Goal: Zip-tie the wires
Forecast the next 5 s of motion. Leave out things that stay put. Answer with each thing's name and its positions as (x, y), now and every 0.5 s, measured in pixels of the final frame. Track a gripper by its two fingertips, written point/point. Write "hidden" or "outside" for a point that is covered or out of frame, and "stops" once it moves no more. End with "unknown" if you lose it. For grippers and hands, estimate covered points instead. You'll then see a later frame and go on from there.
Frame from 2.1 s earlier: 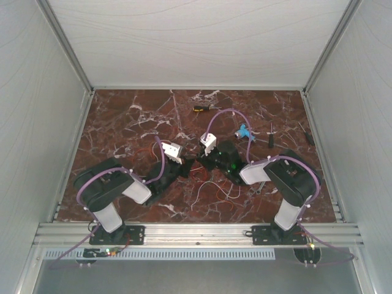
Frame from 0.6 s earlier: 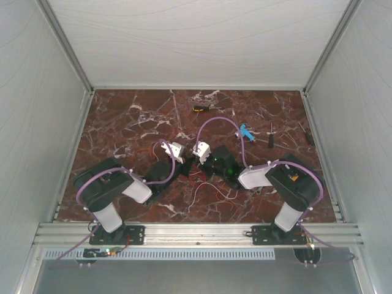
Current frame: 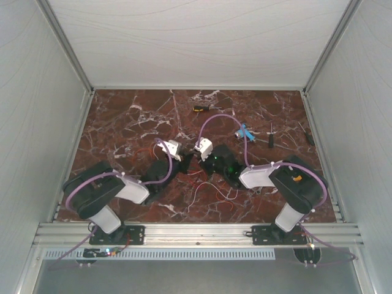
robot's left gripper: (193, 153)/(193, 153) (179, 153)/(195, 156) (161, 168)/(181, 167) (150, 179)/(171, 173) (148, 185)/(168, 176) (149, 188)/(168, 178) (151, 190)/(170, 179) (165, 198)/(180, 183) (165, 196)/(172, 183) (166, 192)/(171, 182) (166, 185)/(170, 177)
robot's right gripper: (198, 163)/(199, 162) (202, 162)/(203, 162) (204, 164)/(205, 164) (204, 164)/(204, 164) (204, 164)/(205, 164) stops

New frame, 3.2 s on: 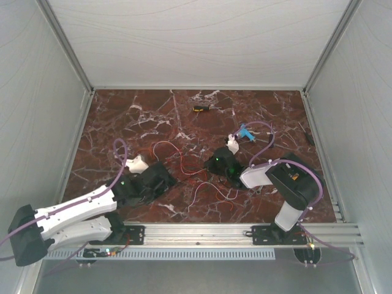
robot's left gripper: (159, 194)/(175, 180) (166, 197)/(177, 182) (166, 193)/(171, 183) (166, 190)/(170, 180) (166, 183)/(170, 175) (167, 178)/(169, 173) (169, 175)/(170, 173) (173, 171)/(173, 171) (178, 165)/(178, 165) (182, 162)/(182, 162) (186, 160)/(186, 160)
robot's right gripper: (205, 163)/(206, 163) (205, 163)/(206, 163) (205, 161)/(206, 162) (206, 161)/(207, 162) (207, 162)/(207, 163) (206, 163)/(207, 163) (206, 163)/(207, 163) (206, 163)/(207, 163) (205, 162)/(206, 162) (199, 162)/(200, 162) (198, 161)/(199, 160)

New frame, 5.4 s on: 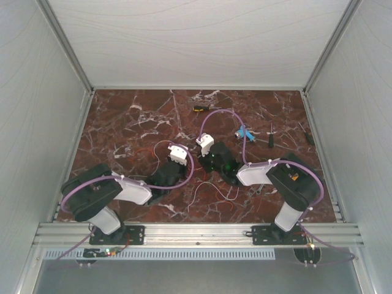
robot's left gripper: (188, 160)/(188, 160) (187, 162)/(187, 162) (191, 166)/(191, 166) (189, 169)/(189, 169) stops

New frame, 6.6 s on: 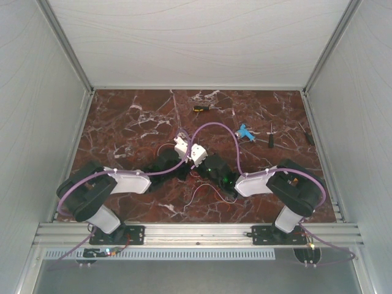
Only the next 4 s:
robot's left gripper: (192, 169)/(192, 169) (192, 168)/(193, 168) (192, 168)/(192, 168) (188, 169)/(189, 169) (189, 165)/(189, 165) (190, 161)/(191, 161) (198, 162)/(198, 162) (184, 164)/(184, 165) (188, 165)/(188, 165)
robot's right gripper: (194, 162)/(195, 161) (194, 162)/(194, 162) (194, 163)/(194, 162) (201, 163)/(202, 163) (205, 161)/(205, 161) (203, 165)/(203, 164) (200, 163)/(201, 163) (206, 157)/(207, 157) (213, 155)/(214, 155)

